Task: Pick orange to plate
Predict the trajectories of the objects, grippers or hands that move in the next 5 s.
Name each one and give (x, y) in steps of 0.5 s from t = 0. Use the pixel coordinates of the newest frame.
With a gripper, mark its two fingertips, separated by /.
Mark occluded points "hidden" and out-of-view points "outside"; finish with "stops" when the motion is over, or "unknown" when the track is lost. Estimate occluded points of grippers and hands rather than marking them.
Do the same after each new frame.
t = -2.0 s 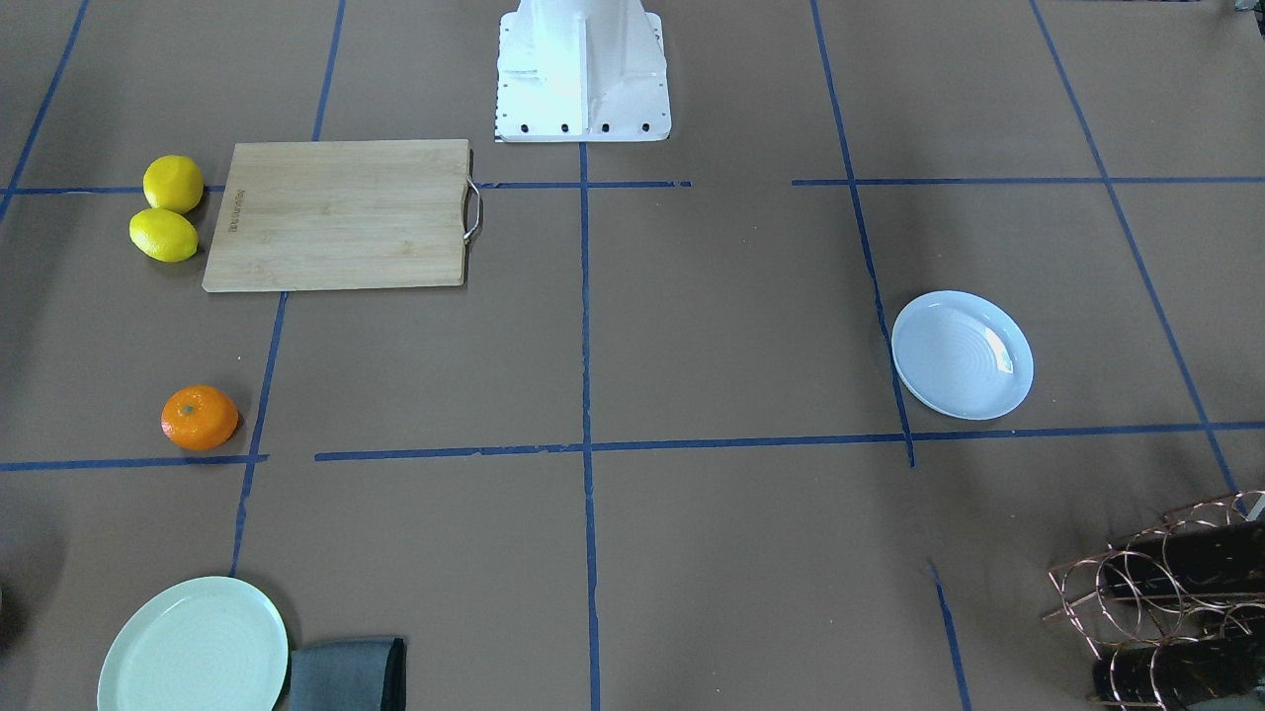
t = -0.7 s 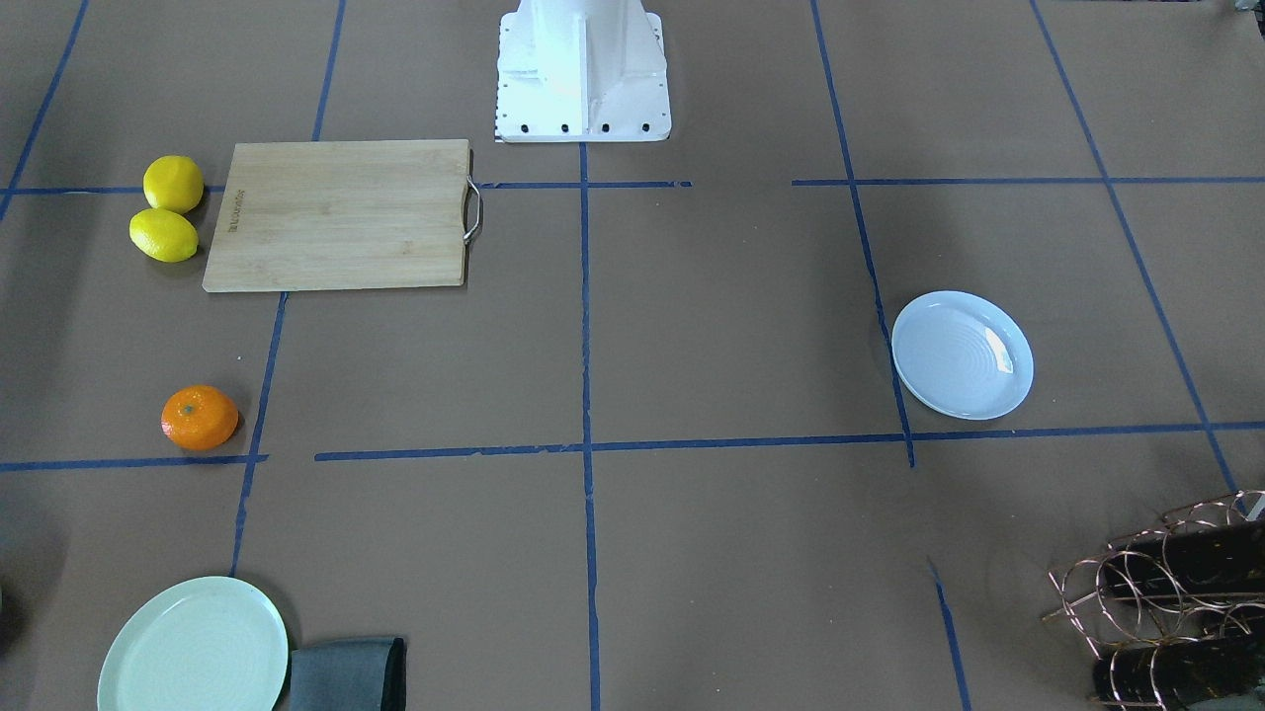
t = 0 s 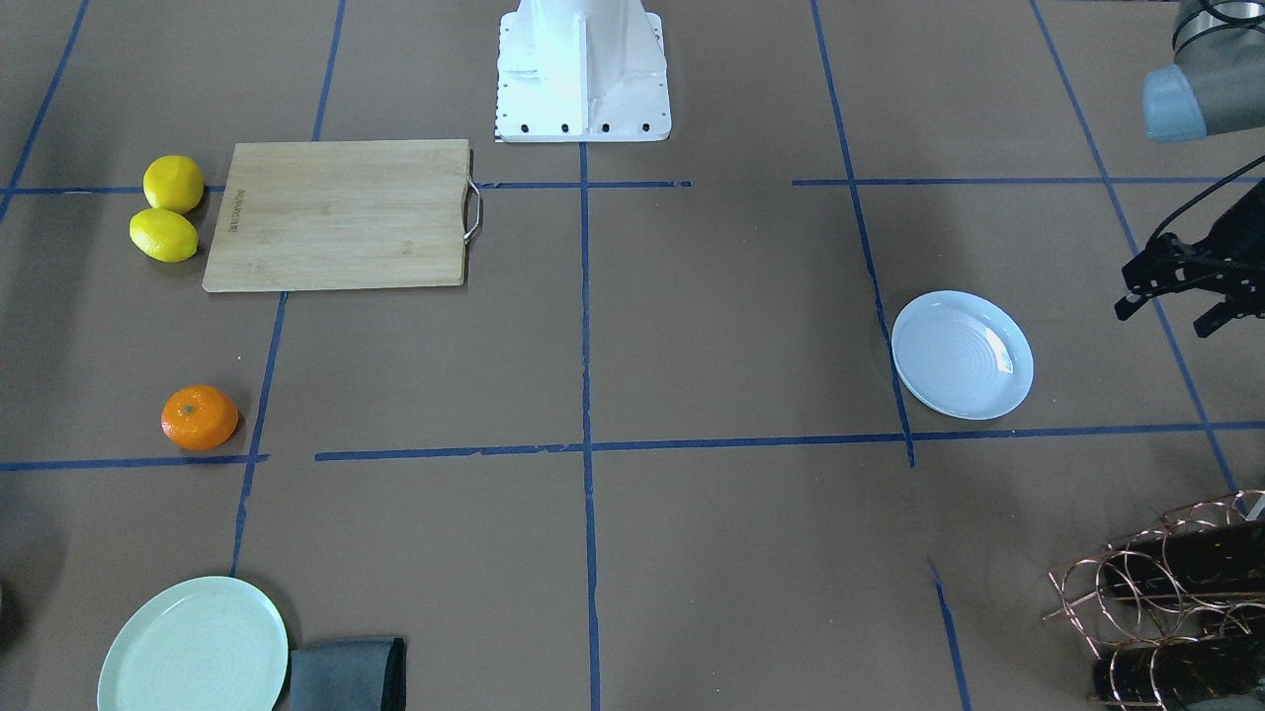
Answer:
pale blue plate: (963, 355) (963, 355) (963, 355) (963, 355) (957, 353) (949, 349) (928, 345) (786, 344) (645, 342) (608, 349) (591, 358)
robot's left gripper: (1199, 332)/(1122, 315) (1114, 355)/(1047, 350) (1069, 366)/(1007, 364) (1058, 366)/(1000, 364) (1047, 365)/(995, 362) (1026, 366)/(1009, 365) (1015, 344)/(1013, 343) (982, 342)/(980, 342) (725, 322)/(724, 323) (654, 338)/(653, 338) (657, 337)/(648, 339)

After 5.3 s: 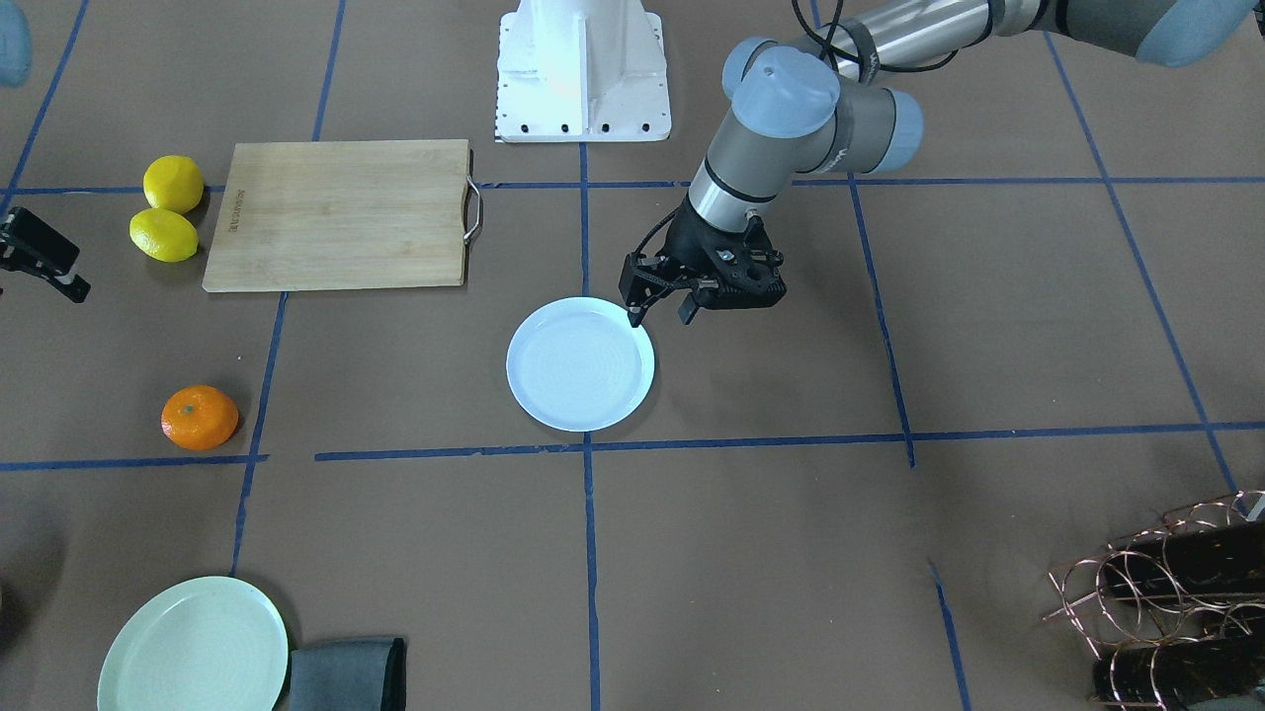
orange: (200, 417) (200, 417) (200, 417) (200, 417) (200, 417) (200, 417) (195, 419) (220, 415) (274, 405) (381, 385) (497, 364)
robot's left gripper: (680, 320)/(637, 322) (737, 323)/(668, 324) (747, 326)/(678, 328) (747, 325)/(678, 326) (749, 325)/(679, 327) (750, 326)/(680, 328) (749, 326)/(680, 327) (753, 328)/(683, 330) (762, 333)/(692, 335) (824, 333)/(751, 331) (975, 339)/(890, 333)
robot's right gripper: (80, 296)/outside (183, 341)/(107, 344) (223, 368)/(149, 370) (245, 392)/(171, 394) (241, 403)/(166, 406) (241, 412)/(165, 415) (236, 422)/(160, 424) (228, 425)/(165, 428) (300, 411)/(237, 414) (473, 374)/(410, 374) (582, 369)/(521, 367)

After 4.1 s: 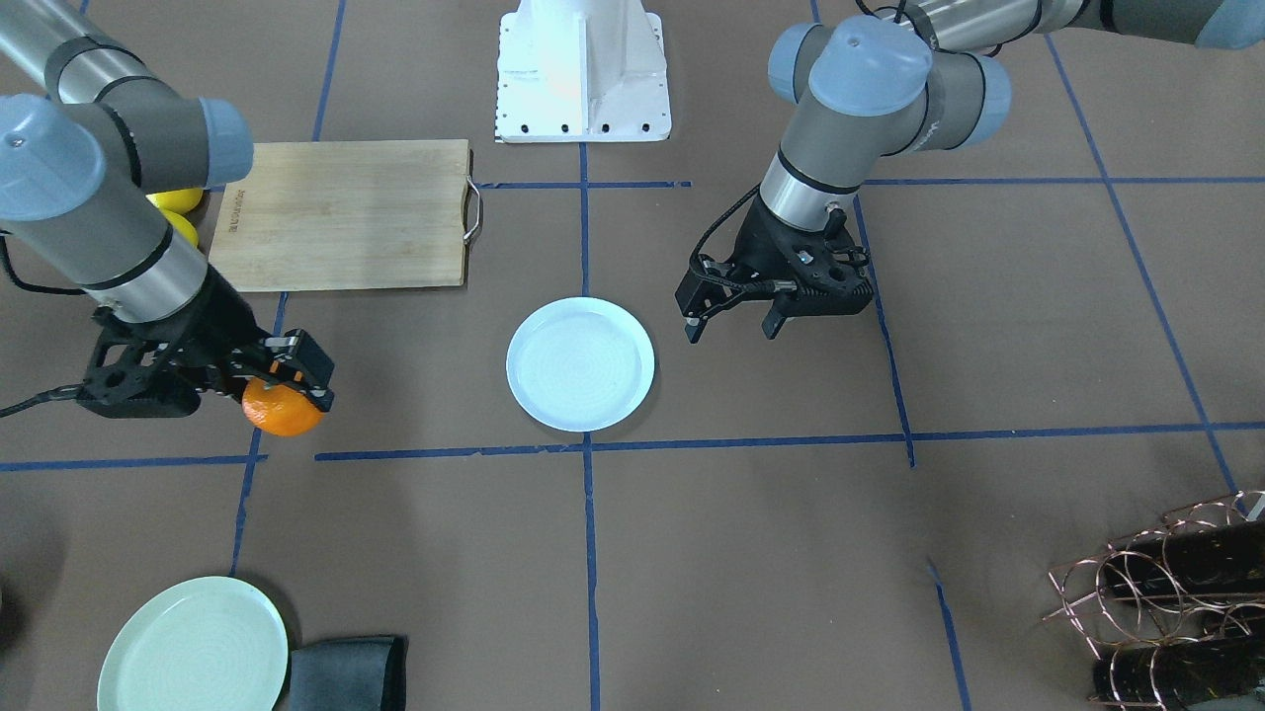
orange: (283, 403) (399, 382) (515, 361) (573, 357) (563, 373) (551, 374) (555, 375) stops
robot's left gripper: (764, 333)/(694, 335) (847, 335)/(772, 331) (992, 338)/(906, 331) (1086, 332)/(997, 318) (1155, 340)/(1062, 332) (1220, 348)/(1121, 339) outside outside outside outside outside
robot's right gripper: (327, 407)/(264, 408) (494, 373)/(431, 372) (591, 366)/(532, 364) (609, 358)/(553, 356) (607, 361)/(536, 358) (496, 333)/(413, 329) (195, 313)/(88, 323) outside outside outside outside

